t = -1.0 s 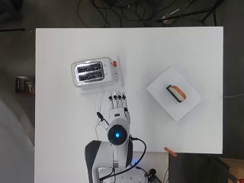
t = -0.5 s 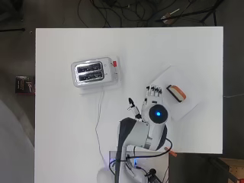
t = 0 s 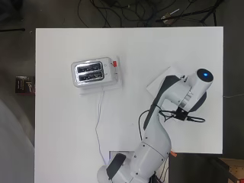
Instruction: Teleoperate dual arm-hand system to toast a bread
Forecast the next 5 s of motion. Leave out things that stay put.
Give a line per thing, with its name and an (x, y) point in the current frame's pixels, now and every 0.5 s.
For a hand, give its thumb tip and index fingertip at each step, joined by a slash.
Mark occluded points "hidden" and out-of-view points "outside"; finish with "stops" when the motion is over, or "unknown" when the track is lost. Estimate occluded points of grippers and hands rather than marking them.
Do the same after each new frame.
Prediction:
slice of bread with orange crust: hidden (178, 93) (178, 93) hidden hidden hidden hidden hidden (90, 69) stops
five-fingered robot hand: (176, 86)/(185, 78) (177, 98)/(185, 88) (177, 96)/(182, 90) (140, 87)/(142, 80) (94, 75)/(92, 68) (79, 71)/(76, 63) (85, 71)/(84, 63) (93, 69)/(94, 56) (103, 67)/(109, 50) (119, 69)/(128, 59) (113, 66)/(120, 57)

